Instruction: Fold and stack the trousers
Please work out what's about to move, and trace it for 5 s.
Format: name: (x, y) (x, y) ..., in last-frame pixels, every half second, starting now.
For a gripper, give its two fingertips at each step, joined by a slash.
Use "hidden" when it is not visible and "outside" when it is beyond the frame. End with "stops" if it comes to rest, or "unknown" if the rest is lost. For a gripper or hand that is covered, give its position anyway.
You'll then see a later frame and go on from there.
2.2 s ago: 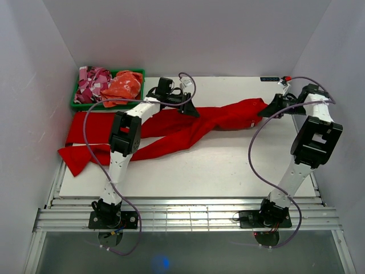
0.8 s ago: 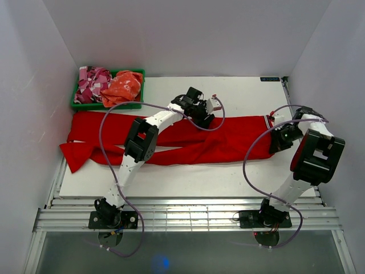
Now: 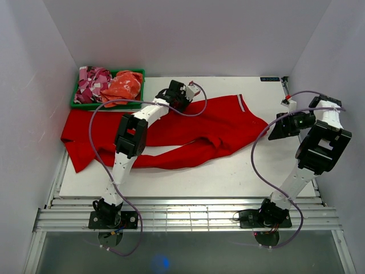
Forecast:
red trousers: (164, 132) (164, 132) (164, 132) (163, 133) (169, 134) (176, 135) (177, 134) (178, 134) (183, 132) (186, 127) (186, 127)
robot's left gripper: (183, 109)/(183, 109) (181, 109)/(181, 109) (182, 109)/(182, 109) (185, 110)/(185, 110) (187, 109)/(189, 111) (125, 97)/(136, 108) (111, 161)/(118, 172) (119, 165)/(119, 165) (109, 149)/(109, 149) (115, 136)/(119, 132) (88, 137)/(103, 145)
robot's right gripper: (268, 139)/(277, 137) (263, 144)/(271, 135) (256, 137)/(261, 126) (263, 122)/(263, 121) (261, 150)/(262, 150) (267, 148)/(268, 148) (271, 147)/(271, 147) (273, 147)/(274, 147) (278, 147)/(279, 147) (276, 143)/(278, 143) (276, 142)/(277, 142)

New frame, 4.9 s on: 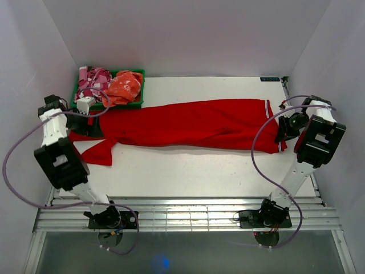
robot's left gripper: (91, 131)/(104, 135) (94, 153)/(106, 164) (90, 135)/(90, 135) (81, 147)/(91, 143) (94, 153)/(104, 162) (92, 149)/(92, 149) (104, 146)/(105, 146) (88, 135)/(100, 140) (108, 145)/(116, 159) (115, 146)/(115, 146) (116, 151)/(116, 151)
robot's right gripper: (276, 142)/(278, 142) (276, 142)/(277, 142) (278, 142)/(279, 142) (282, 143)/(283, 143) (282, 143)/(283, 142) (282, 143)/(283, 142) (284, 143)/(285, 142) stops

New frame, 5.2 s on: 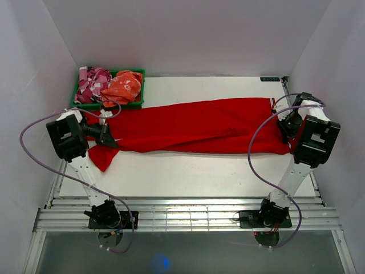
red trousers: (187, 129) (188, 128) (188, 128) (189, 128) (191, 128) (197, 132) (200, 131) (201, 131) (203, 131) (204, 131) (206, 130)
robot's left gripper: (118, 147)/(118, 147) (109, 141)/(112, 135) (86, 147)/(98, 157) (96, 159)/(96, 159) (87, 148)/(87, 148) (96, 158)/(96, 158) (96, 154)/(96, 154) (97, 155)/(97, 155) (103, 150)/(103, 150) (116, 140)/(116, 140) (118, 141)/(117, 140)
robot's right gripper: (286, 143)/(287, 142) (286, 144)/(287, 143) (287, 144)/(288, 143) (287, 144)/(288, 143) (289, 144)/(290, 143) (291, 147)/(303, 138) (299, 148)/(312, 135) (284, 137)/(296, 124) (207, 147)/(207, 130) (153, 147)/(152, 128) (153, 157)/(150, 142)

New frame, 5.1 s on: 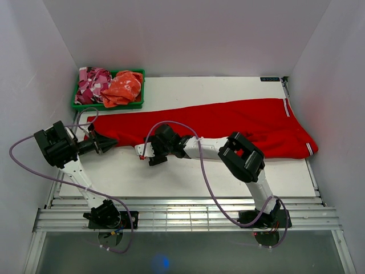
red trousers: (206, 130) (205, 130) (201, 136) (199, 137) (201, 135) (201, 132) (201, 131) (201, 131) (200, 131) (200, 131) (206, 138)
robot's left gripper: (118, 141)/(117, 140) (100, 136)/(108, 132) (92, 134)/(105, 144) (110, 154)/(117, 167) (131, 174)/(132, 189) (128, 166)/(128, 166) (101, 145)/(101, 145) (100, 140)/(101, 140) (87, 132)/(93, 131) (107, 150)/(112, 152) (106, 151)/(108, 152)
robot's right gripper: (153, 157)/(150, 143) (150, 146)/(150, 146) (153, 139)/(153, 139) (160, 146)/(160, 146) (161, 141)/(165, 131) (225, 117)/(232, 107) (266, 124)/(272, 115) (264, 145)/(267, 134) (265, 162)/(267, 148) (266, 136)/(266, 136) (262, 163)/(261, 160)

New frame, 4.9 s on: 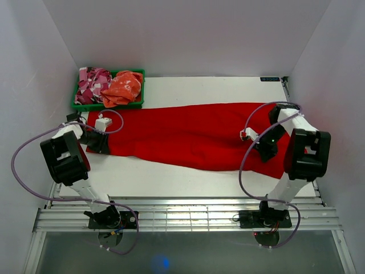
red trousers: (206, 138) (206, 140) (206, 140) (206, 140) (204, 141) (203, 142) (202, 143) (200, 144) (197, 147) stops
robot's left gripper: (106, 151)/(110, 153) (104, 159)/(104, 159) (93, 164)/(98, 167) (100, 157)/(100, 157) (92, 149)/(92, 149) (84, 180)/(84, 180) (86, 159)/(98, 163) (92, 164)/(96, 165) (90, 181)/(90, 181) (82, 175)/(89, 177) (101, 131)/(109, 134)
robot's right gripper: (263, 162)/(263, 161) (272, 151)/(275, 141) (279, 160)/(282, 155) (278, 162)/(281, 158) (280, 160)/(283, 157) (288, 154)/(292, 150) (285, 151)/(290, 147) (283, 147)/(291, 142) (286, 139)/(294, 134) (261, 126)/(266, 122) (261, 131)/(265, 129)

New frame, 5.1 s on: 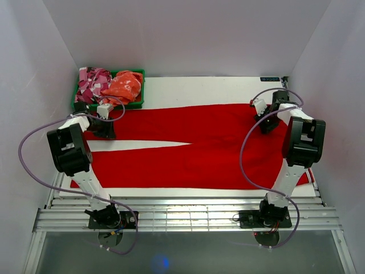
red trousers: (195, 149) (197, 155) (199, 159) (199, 159) (199, 161) (198, 164) (196, 165) (196, 165) (198, 162) (200, 168) (202, 175)
robot's left gripper: (109, 135)/(115, 137) (108, 140)/(111, 141) (88, 118)/(102, 123) (81, 101)/(91, 107) (94, 126)/(98, 129) (94, 146)/(99, 150) (90, 119)/(97, 127) (100, 130)/(102, 133) (98, 132)/(98, 132) (86, 153)/(86, 153) (98, 194)/(98, 194)
robot's right gripper: (263, 134)/(266, 131) (266, 150)/(271, 145) (275, 118)/(283, 105) (272, 131)/(274, 126) (272, 130)/(272, 130) (272, 130)/(272, 130) (270, 129)/(270, 128) (270, 128)/(270, 128) (273, 118)/(273, 118) (294, 137)/(294, 137) (285, 184)/(285, 184)

